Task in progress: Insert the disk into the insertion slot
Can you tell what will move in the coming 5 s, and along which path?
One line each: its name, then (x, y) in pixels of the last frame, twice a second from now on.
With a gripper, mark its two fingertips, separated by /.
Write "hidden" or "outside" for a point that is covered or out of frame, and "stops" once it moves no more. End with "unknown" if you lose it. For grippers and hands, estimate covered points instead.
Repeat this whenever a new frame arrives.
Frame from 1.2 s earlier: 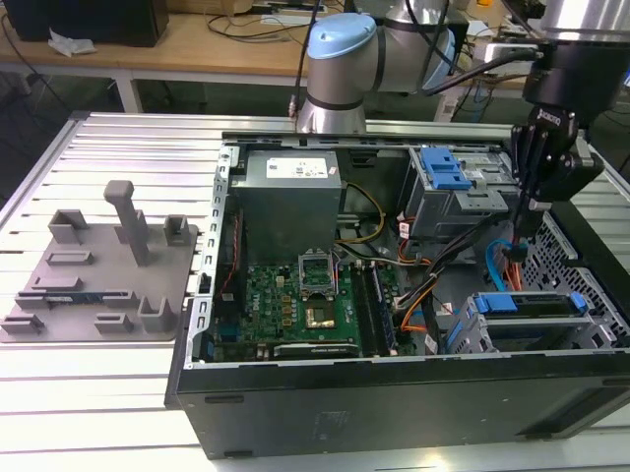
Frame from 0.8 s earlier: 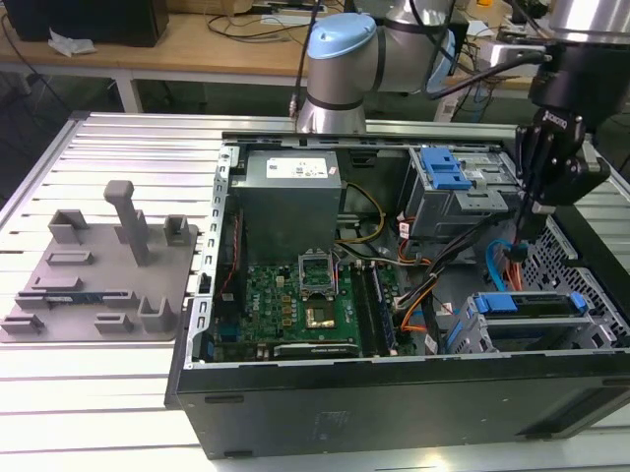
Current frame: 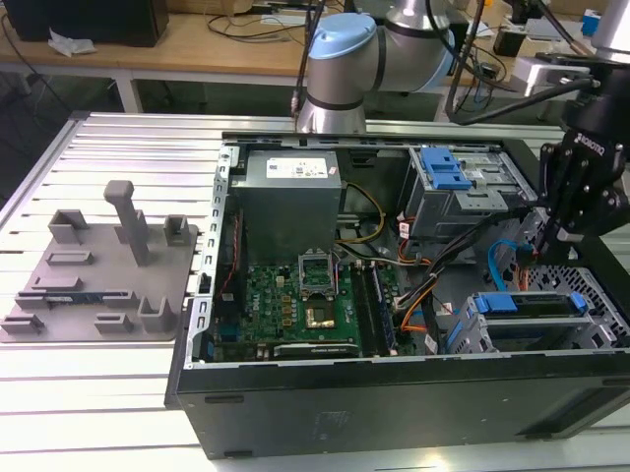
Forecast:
gripper: (548, 252)/(551, 256) (551, 256)/(554, 260) (552, 254)/(554, 258) (553, 255)/(556, 259) (555, 253)/(558, 257) (557, 256)/(560, 261) (557, 258)/(560, 263) (553, 258)/(556, 262) (555, 260)/(558, 264) stops

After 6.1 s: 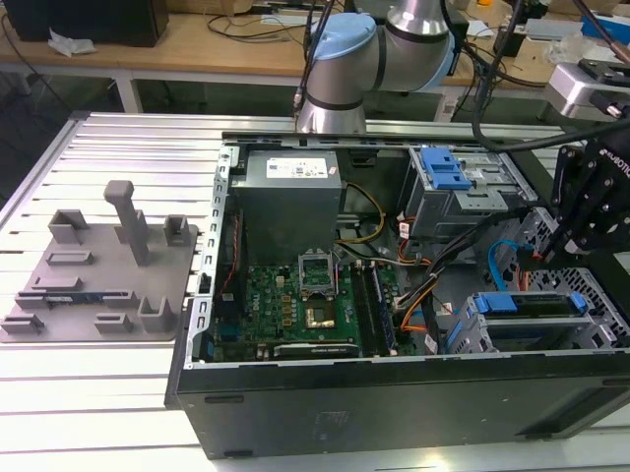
gripper: (552, 258)/(555, 263) (554, 258)/(557, 263) (556, 260)/(559, 265) (557, 263)/(560, 268) (557, 264)/(560, 269) (557, 265)/(560, 270) (555, 267)/(558, 271) (556, 269)/(559, 273) (556, 269)/(560, 274) stops

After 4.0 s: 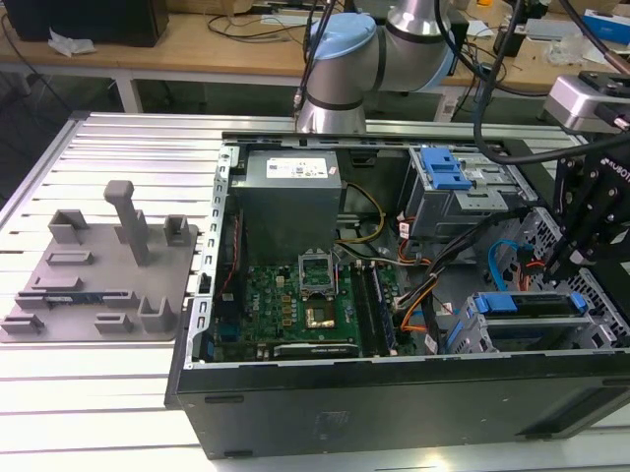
gripper: (556, 269)/(560, 274) (557, 269)/(561, 274) (559, 273)/(562, 278) (558, 274)/(561, 279) (558, 274)/(561, 280) (558, 275)/(561, 280) (558, 276)/(561, 281) (558, 277)/(561, 282) stops

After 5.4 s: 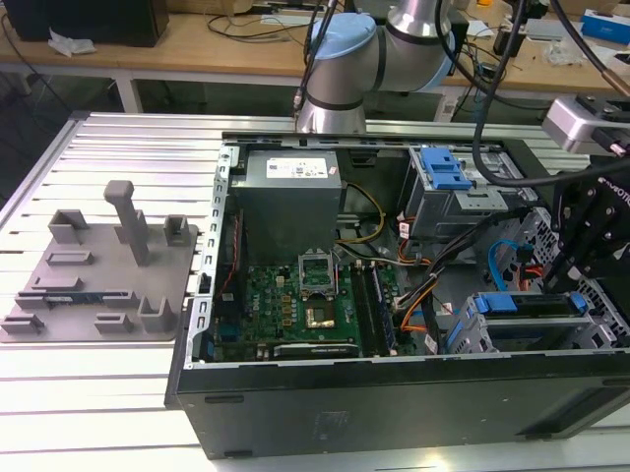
gripper: (555, 283)/(558, 288) (554, 284)/(558, 289) (555, 285)/(558, 290) (554, 287)/(557, 292) (553, 288)/(555, 293) (552, 289)/(555, 294) (551, 291)/(554, 296) (549, 292)/(552, 298) (553, 272)/(566, 293) (561, 256)/(575, 275) (562, 248)/(576, 267)

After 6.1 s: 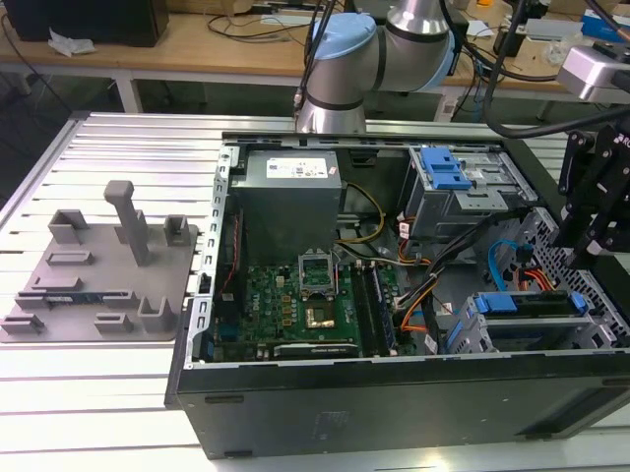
gripper: (562, 247)/(576, 267) (562, 247)/(576, 267) (562, 247)/(576, 267) (562, 247)/(576, 267) (562, 247)/(576, 266) (560, 243)/(573, 262) (558, 240)/(572, 257) (559, 240)/(575, 254) (533, 234)/(547, 247) (525, 238)/(539, 251) (522, 242)/(536, 255)

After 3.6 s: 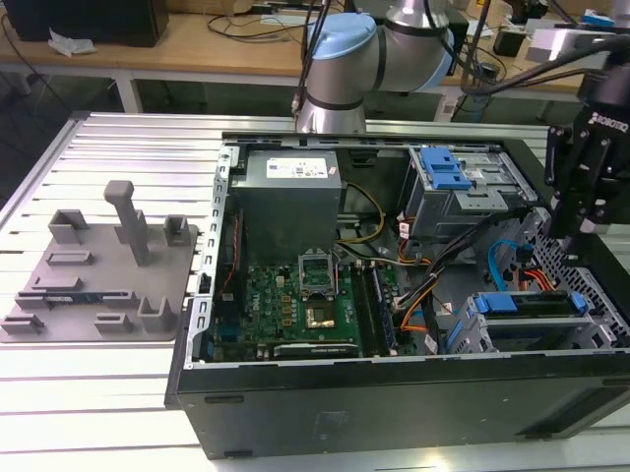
gripper: (554, 238)/(570, 252) (527, 235)/(541, 248) (525, 238)/(539, 252) (521, 242)/(535, 255) (522, 245)/(535, 258) (522, 246)/(535, 259) (520, 247)/(533, 260) (522, 252)/(528, 257) (523, 253)/(526, 256) (527, 262)/(530, 265) (524, 261)/(527, 265)

